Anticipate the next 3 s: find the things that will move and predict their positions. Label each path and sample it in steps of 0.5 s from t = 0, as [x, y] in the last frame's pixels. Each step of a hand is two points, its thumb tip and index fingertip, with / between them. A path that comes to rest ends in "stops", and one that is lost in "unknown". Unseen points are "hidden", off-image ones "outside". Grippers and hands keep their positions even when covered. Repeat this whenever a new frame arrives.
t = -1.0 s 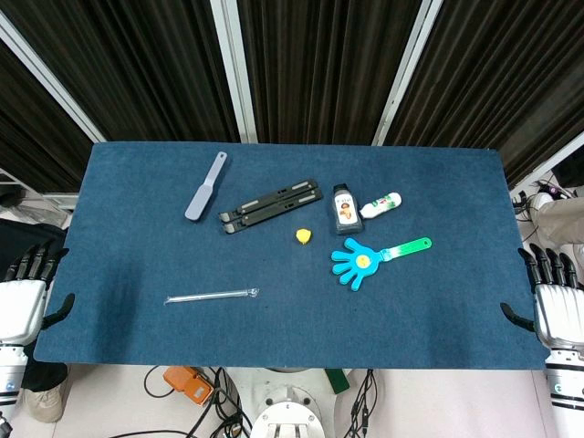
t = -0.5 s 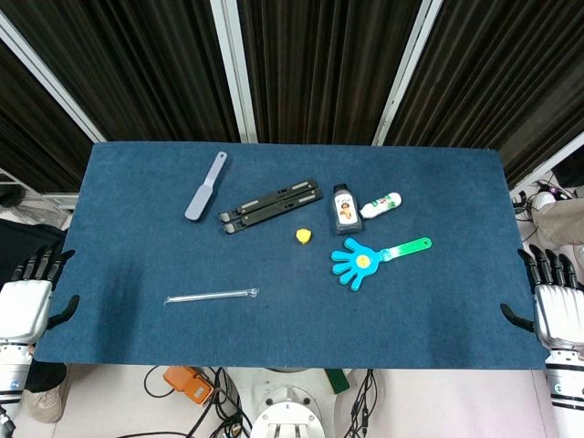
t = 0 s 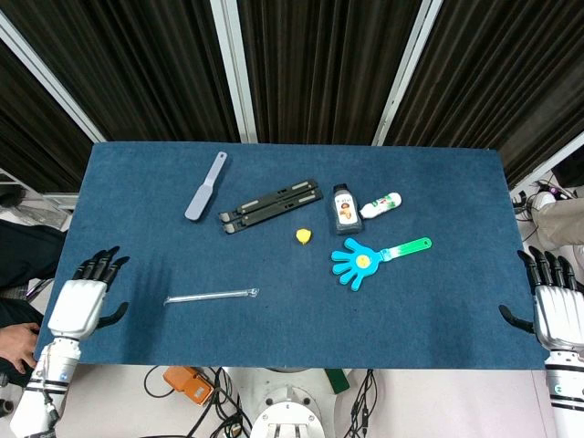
clear plastic-wrapped straw: [212, 296] [212, 296] [212, 296] [212, 296] [211, 295] [206, 285] [194, 255]
left robot hand: [126, 303]/[129, 258] [181, 299]/[189, 265] [196, 306]/[203, 274] [204, 305]/[209, 283] [206, 300]/[210, 287] [200, 290]/[203, 280] [188, 258]/[190, 249]

